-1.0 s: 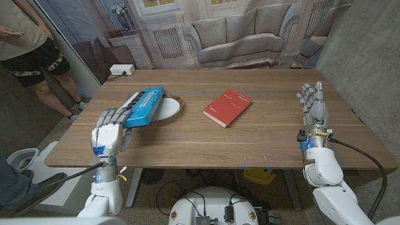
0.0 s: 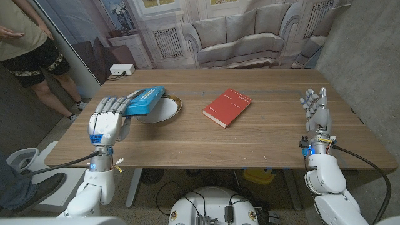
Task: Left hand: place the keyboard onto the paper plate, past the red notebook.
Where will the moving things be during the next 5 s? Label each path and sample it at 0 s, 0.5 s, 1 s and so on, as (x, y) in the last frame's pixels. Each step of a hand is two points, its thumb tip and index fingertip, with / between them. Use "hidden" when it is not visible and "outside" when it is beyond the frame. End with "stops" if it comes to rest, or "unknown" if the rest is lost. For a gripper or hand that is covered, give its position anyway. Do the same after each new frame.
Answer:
blue toy keyboard: (140, 102) (143, 100) (145, 101) (147, 103) (149, 105) (150, 106) (152, 107) (154, 108) stops
gold-rimmed paper plate: (159, 109) (159, 107) (162, 104) (162, 104) (163, 103) (164, 103) (166, 101) (168, 100) stops
left robot hand: (130, 115)/(131, 99) (136, 114)/(137, 98) (140, 119)/(142, 102) (143, 123)/(146, 106) (147, 126)/(151, 108) (150, 129)/(154, 111) (154, 131)/(158, 113) (157, 133)/(162, 114) (160, 136)/(165, 115) (162, 138)/(167, 116) (165, 141)/(169, 117)
right robot hand: (324, 88)/(309, 89) (326, 89)/(311, 91) (326, 90)/(311, 91) (326, 92)/(311, 94) (327, 95)/(313, 96) (329, 96)/(314, 97) (330, 98)/(316, 98) (331, 99)/(317, 99) (332, 100)/(318, 100) stops
human hand on the left: (14, 31)/(25, 34) (14, 32)/(25, 34) (14, 32)/(25, 36) (14, 33)/(26, 37) (16, 36)/(27, 40) (19, 44)/(29, 47) (19, 50)/(29, 53) (19, 55)/(29, 58) stops

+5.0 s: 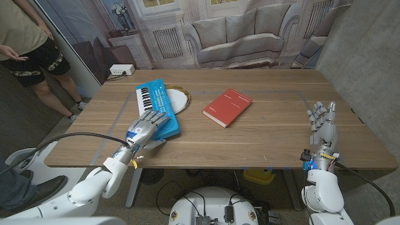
left robot hand: (165, 141)/(169, 117) (168, 140)/(170, 115) (171, 139)/(171, 113) (173, 137)/(171, 112) (173, 131)/(171, 106) (173, 121)/(169, 96) (170, 109)/(162, 88) (165, 98)/(156, 81) (158, 89)/(149, 75) (148, 79)/(142, 70) (140, 69)/(137, 65)
right robot hand: (333, 103)/(319, 103) (333, 101)/(319, 101) (334, 100)/(320, 100) (333, 98)/(320, 99) (333, 96)/(320, 97) (334, 93)/(321, 94) (333, 92)/(321, 93) stops

